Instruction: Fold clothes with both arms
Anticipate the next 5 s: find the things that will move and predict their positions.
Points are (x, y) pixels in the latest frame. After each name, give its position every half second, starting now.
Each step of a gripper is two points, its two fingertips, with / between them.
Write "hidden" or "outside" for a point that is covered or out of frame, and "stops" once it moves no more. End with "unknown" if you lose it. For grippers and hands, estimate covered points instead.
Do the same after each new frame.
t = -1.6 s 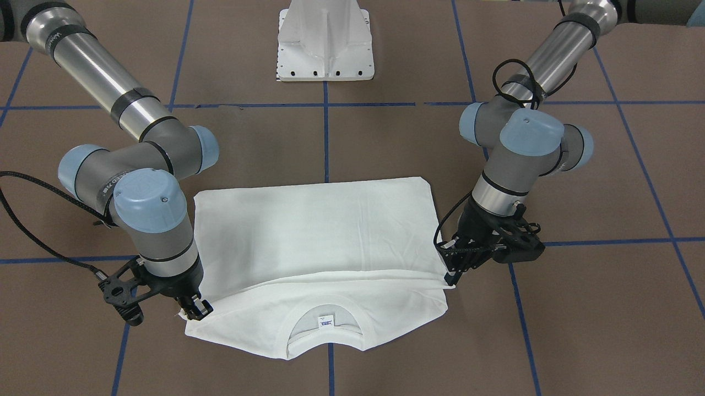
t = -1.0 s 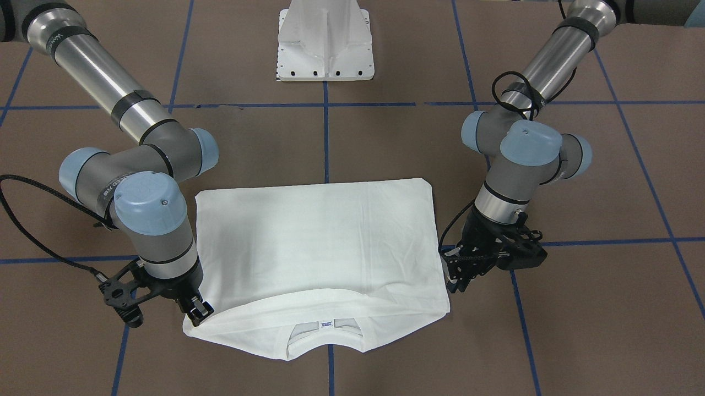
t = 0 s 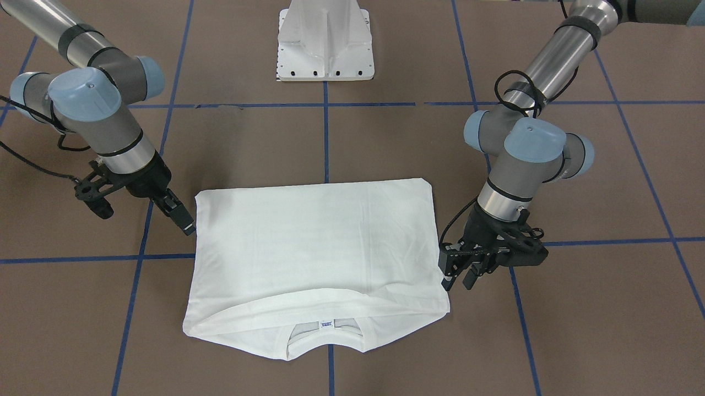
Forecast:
white T-shirt: (318, 262) (318, 262) (318, 262) (318, 262) (309, 252) (288, 230) (268, 174) (264, 158) (265, 159) (266, 160) (270, 162)
robot's left gripper: (465, 288)/(446, 289) (466, 287)/(445, 288) (466, 287)/(445, 288) (468, 287)/(446, 287) (472, 284)/(450, 285) (454, 263)/(432, 262) (413, 211)/(394, 208) (391, 174)/(371, 174) (397, 167)/(375, 170) (392, 160)/(370, 164) (392, 165)/(374, 169)
robot's right gripper: (190, 235)/(173, 218) (202, 204)/(187, 186) (210, 202)/(196, 185) (210, 205)/(198, 190) (206, 197)/(205, 196) (203, 140)/(202, 139) (234, 54)/(233, 53) (237, 60)/(227, 51) (211, 111)/(191, 90) (209, 128)/(189, 107) (209, 130)/(188, 109)

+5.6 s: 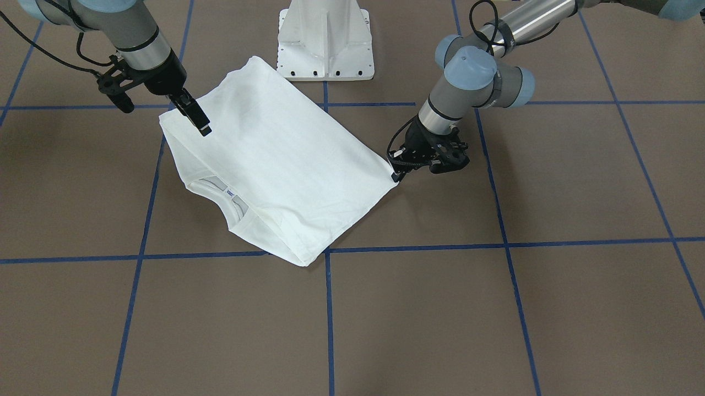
white T-shirt: (277, 164) (310, 202) (334, 231) (345, 247) stops
robot's left gripper: (394, 180)/(394, 180) (424, 230)/(423, 230) (433, 333)/(432, 333) (448, 318)/(426, 321) (459, 271)/(437, 272) (463, 267)/(440, 268) (461, 265)/(439, 266) (461, 264)/(439, 265) (461, 264)/(439, 265) (461, 262)/(439, 264) (456, 256)/(434, 258)
robot's right gripper: (207, 133)/(187, 112) (206, 138)/(186, 116) (208, 144)/(188, 123) (236, 147)/(215, 127) (281, 136)/(258, 121) (296, 142)/(275, 127) (298, 146)/(278, 131) (297, 151)/(278, 136) (298, 152)/(282, 139) (294, 150)/(286, 144) (291, 143)/(290, 142)

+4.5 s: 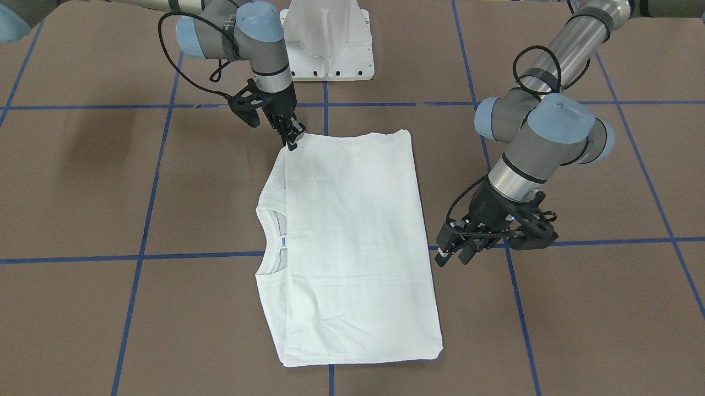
white T-shirt: (348, 251) (347, 247) (346, 244) (345, 243) (345, 243) (345, 240) (343, 216) (342, 191) stops
robot's left gripper: (461, 262)/(439, 264) (456, 256)/(434, 258) (415, 183)/(397, 184) (411, 148)/(395, 150) (405, 138)/(390, 140) (403, 136)/(388, 138) (393, 133)/(392, 133) (376, 85)/(375, 85) (371, 38)/(370, 38) (388, 81)/(387, 81) (394, 135)/(393, 136)
robot's right gripper: (294, 150)/(286, 144) (291, 143)/(290, 142) (288, 138)/(287, 137) (289, 137)/(288, 136) (289, 136)/(288, 135) (290, 134)/(289, 134) (291, 133)/(290, 132) (289, 100)/(287, 99) (280, 72)/(279, 71) (284, 109)/(282, 108) (288, 159)/(287, 158)

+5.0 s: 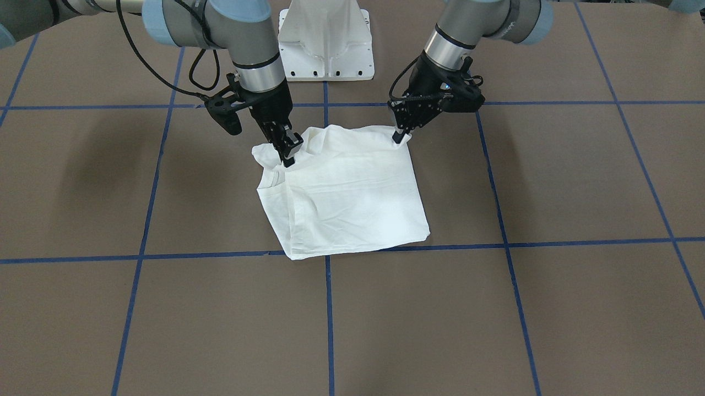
white T-shirt: (345, 190) (346, 196) (348, 202) stops
robot's left gripper: (397, 143)/(396, 143) (432, 237)/(424, 238) (471, 254)/(440, 258) (504, 230)/(467, 221) (599, 203)/(556, 186) (674, 191)/(628, 178) outside/(687, 156) outside stops
robot's right gripper: (289, 164)/(287, 163) (298, 244)/(283, 231) (260, 281)/(229, 257) (146, 277)/(110, 260) (3, 258)/outside outside outside outside outside outside outside

